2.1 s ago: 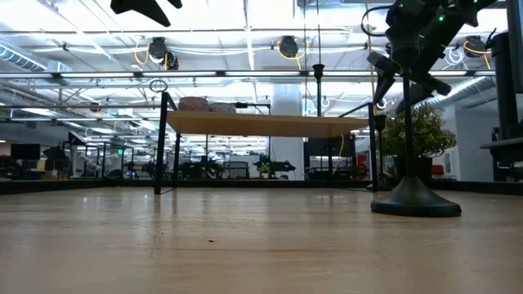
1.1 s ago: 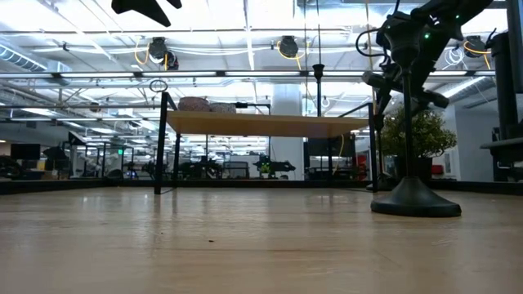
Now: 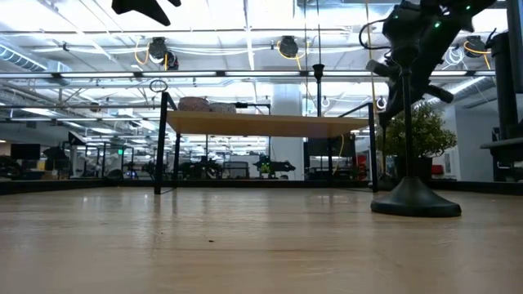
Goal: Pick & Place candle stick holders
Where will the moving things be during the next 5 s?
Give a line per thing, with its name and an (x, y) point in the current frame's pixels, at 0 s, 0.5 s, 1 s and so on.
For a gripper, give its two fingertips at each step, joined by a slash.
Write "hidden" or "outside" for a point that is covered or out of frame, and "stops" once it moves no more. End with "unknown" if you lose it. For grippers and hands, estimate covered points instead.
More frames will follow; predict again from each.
tall black candlestick holder: (386, 152) (409, 147) (423, 145) (413, 102) (326, 43) (282, 18) (279, 19) (276, 20) (275, 15) (294, 13) (318, 21)
robot's left gripper: (171, 26)/(180, 7) (184, 15)/outside outside (235, 8)/outside (270, 3)/outside (295, 10)/outside (296, 32)/(307, 12) (305, 14)/(306, 12) (305, 12)/(305, 10) (318, 2)/(319, 1) outside
robot's right gripper: (394, 127)/(394, 127) (415, 118)/(415, 118) (431, 111)/(431, 111) (414, 68)/(414, 68) (368, 8)/(368, 8) outside outside outside outside outside outside

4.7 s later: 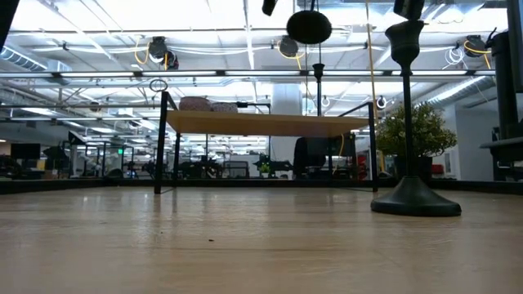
tall black candlestick holder: (311, 5) (324, 35) (331, 57) (330, 66) (329, 75) (328, 80) stops
robot's left gripper: outside (340, 10)/(340, 9) (337, 53)/(337, 53) (337, 70)/(337, 69) (338, 76)/(339, 76) (336, 77)/(338, 76) (332, 78)/(341, 73) (327, 87)/(342, 81) (315, 93)/(332, 88) (289, 81)/(306, 74) (287, 30)/(294, 6)
robot's right gripper: outside (391, 2)/(390, 2) (394, 16)/(394, 16) (394, 17)/(394, 17) (394, 16)/(394, 16) (392, 12)/(392, 12) (392, 12)/(392, 12) (393, 12)/(393, 12) (393, 12)/(393, 12) (392, 14)/(392, 14) outside

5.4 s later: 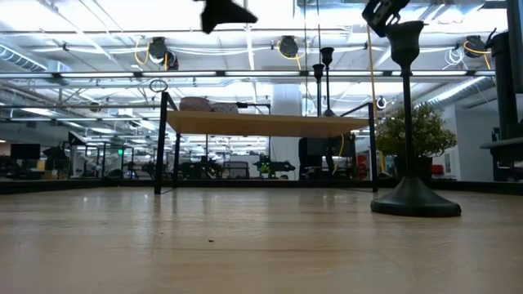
shorter black candlestick holder: (410, 119) (410, 119) (410, 119) (410, 119) (412, 117) (403, 115) (339, 68) (307, 47) stops
robot's left gripper: (261, 18)/outside (223, 21)/outside (221, 15)/outside (221, 15)/outside (221, 15)/outside (221, 15)/outside (247, 0)/outside (294, 10)/outside (325, 28)/outside (326, 29)/(332, 11) (323, 30)/(324, 28)
robot's right gripper: outside outside (412, 12)/(408, 20) (401, 27)/(394, 49) (399, 69)/(393, 83) (402, 89)/(401, 91) (339, 12)/(339, 13) (327, 21)/(327, 22) stops

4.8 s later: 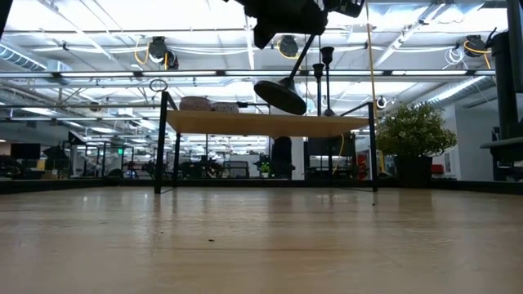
shorter black candlestick holder: (305, 46) (306, 43) (306, 43) (305, 48) (300, 60) (295, 73) (295, 80) (298, 83) stops
robot's left gripper: (324, 31)/(326, 23) (324, 27)/(324, 26) (323, 29)/(323, 28) (319, 3)/(319, 2) (297, 27)/(298, 26) (298, 56)/(299, 55) (299, 77)/(299, 77) (301, 78)/(302, 78) (296, 80)/(304, 77) (282, 61)/(296, 57) (230, 29)/(240, 19)
robot's right gripper: (329, 19)/(329, 20) (328, 17)/(328, 18) outside/(340, 12) outside (423, 14)/(423, 14) (422, 14)/(422, 14) (424, 12)/(424, 12) (425, 12)/(425, 12) (425, 12)/(425, 12) (426, 12)/(426, 12) (432, 23)/(432, 23)

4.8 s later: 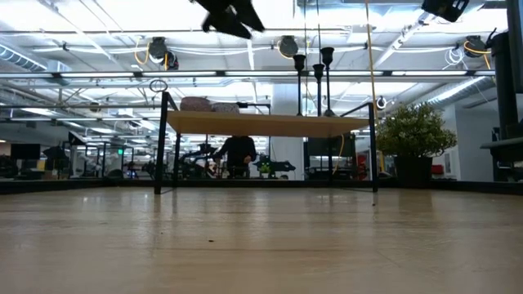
robot's left gripper: (257, 38)/(269, 31) (193, 26)/(201, 13) (166, 13)/outside (143, 44)/(135, 17) (126, 47)/(115, 21) (132, 67)/(121, 42) (133, 81)/(126, 61) (132, 94)/(130, 78) (129, 106)/(128, 91) stops
robot's right gripper: (426, 19)/(426, 19) (446, 26)/(446, 26) (443, 27)/(443, 27) (456, 47)/(456, 47) outside (460, 27)/(460, 27) (446, 51)/(446, 51) (437, 72)/(437, 72) (437, 77)/(437, 77) (435, 62)/(435, 62) (435, 60)/(435, 60)

